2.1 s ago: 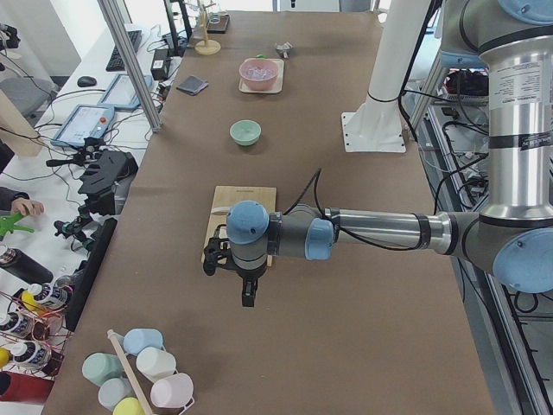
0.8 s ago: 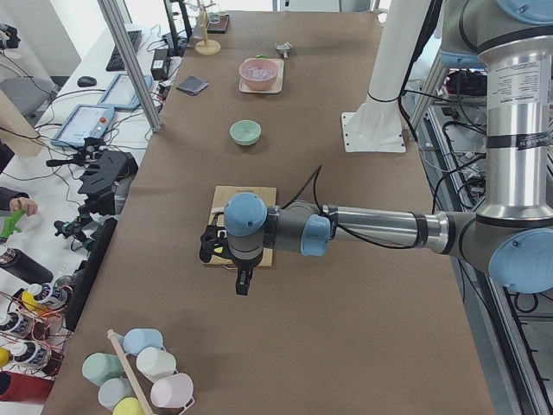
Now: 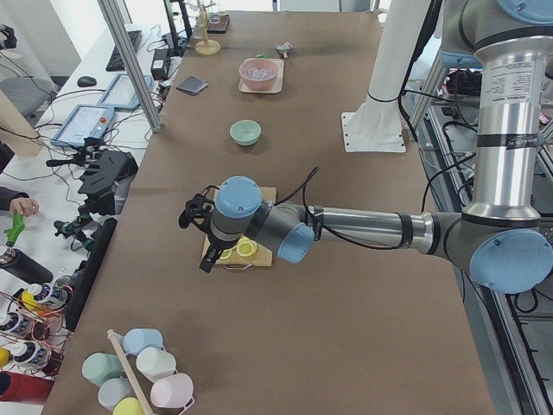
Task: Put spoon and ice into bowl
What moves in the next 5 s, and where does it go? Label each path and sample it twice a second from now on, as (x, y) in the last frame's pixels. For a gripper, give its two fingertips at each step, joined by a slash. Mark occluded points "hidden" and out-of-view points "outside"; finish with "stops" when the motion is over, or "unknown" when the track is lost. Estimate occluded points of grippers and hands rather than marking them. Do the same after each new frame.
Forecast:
white spoon: hidden hidden (232, 208) (232, 208) (232, 208) (232, 208) (233, 191) (235, 167) (237, 147) (239, 141) (241, 135)
robot's left gripper: (209, 265)/(225, 238) (206, 242)/(222, 217) (213, 217)/(222, 194) (220, 211)/(225, 191) (220, 213)/(223, 202) (222, 213)/(224, 204) (223, 208)/(225, 204) (224, 182)/(224, 179) (234, 139)/(234, 136) (238, 121)/(238, 118) (237, 127)/(236, 124)
robot's right gripper: (274, 2)/outside (265, 15)/(264, 8) (257, 37)/(259, 30) (255, 59)/(258, 49) (257, 64)/(259, 54) (257, 64)/(260, 54) (257, 65)/(260, 55) (258, 66)/(260, 56) (258, 68)/(261, 58) (255, 72)/(258, 63) (255, 76)/(256, 67)

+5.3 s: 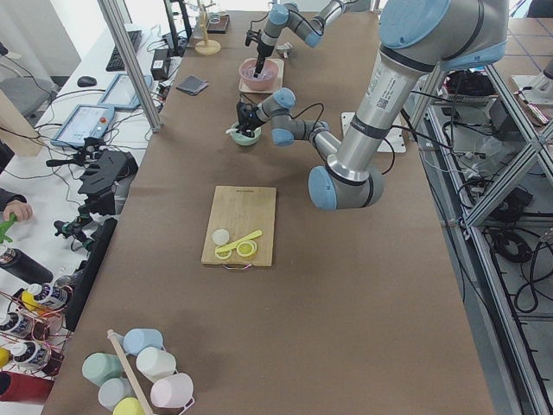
clear ice cube: (256, 74) (256, 74) (256, 74) (256, 74) (256, 74) (256, 74) (255, 74) (252, 78) (250, 83) (246, 95) (247, 107)
robot's left gripper: (237, 132)/(237, 129) (240, 131)/(238, 119) (230, 143)/(233, 123) (222, 169)/(229, 149) (221, 171)/(229, 151) (221, 172)/(229, 151) (221, 172)/(228, 152) (216, 178)/(224, 158) (193, 206)/(208, 187) (197, 238)/(212, 216) (213, 252)/(224, 226)
robot's right gripper: (255, 77)/(256, 67) (256, 78)/(257, 69) (255, 77)/(255, 68) (255, 75)/(254, 67) (256, 76)/(255, 69) (256, 77)/(254, 71) (255, 76)/(254, 72) (250, 77)/(250, 74) (250, 83)/(250, 80) (246, 96)/(247, 93) (242, 112)/(244, 110)

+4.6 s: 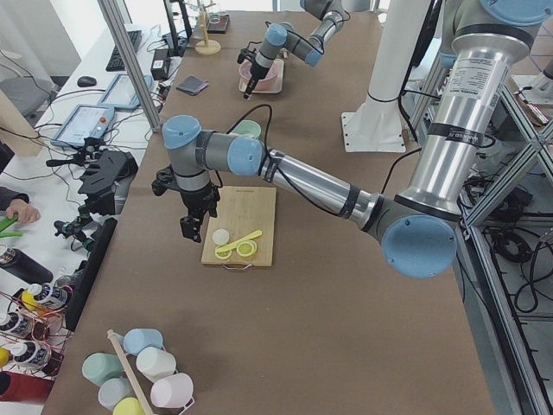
clear ice cube: (245, 97) (247, 108) (249, 120) (250, 130) (249, 133) stops
robot's left gripper: (199, 242)/(214, 219) (215, 252)/(225, 226) (217, 253)/(227, 226) (218, 254)/(228, 227) (226, 260)/(235, 232) (236, 269)/(243, 240) (247, 291)/(254, 260) (259, 302)/(266, 270) (259, 301)/(265, 269) (262, 306)/(268, 274) (263, 309)/(268, 277)
robot's right gripper: (245, 99)/(246, 96) (242, 115)/(244, 112) (248, 127)/(250, 124) (250, 131)/(253, 125) (238, 122)/(245, 111) (224, 92)/(228, 80) (231, 55)/(231, 45) (242, 24)/(239, 15) (267, 4)/outside (289, 4)/outside (292, 8)/(290, 1)

